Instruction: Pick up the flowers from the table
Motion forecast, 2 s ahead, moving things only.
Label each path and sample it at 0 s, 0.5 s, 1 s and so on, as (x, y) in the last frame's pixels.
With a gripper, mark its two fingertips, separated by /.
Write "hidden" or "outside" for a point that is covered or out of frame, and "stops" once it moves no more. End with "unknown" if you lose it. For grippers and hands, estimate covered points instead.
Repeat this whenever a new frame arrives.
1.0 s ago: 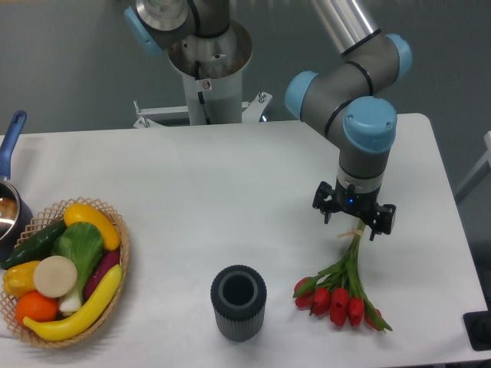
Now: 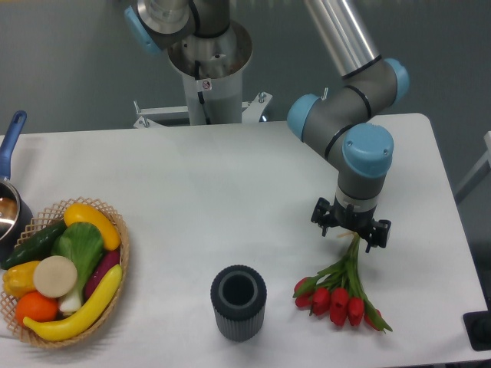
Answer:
bunch of red tulips: (343, 288) (343, 288) (343, 289) (348, 285) (355, 279)
black two-finger gripper: (324, 235)/(367, 251) (327, 250)/(368, 266) (336, 261)/(363, 272) (349, 257)/(360, 261) (355, 248)/(366, 252)

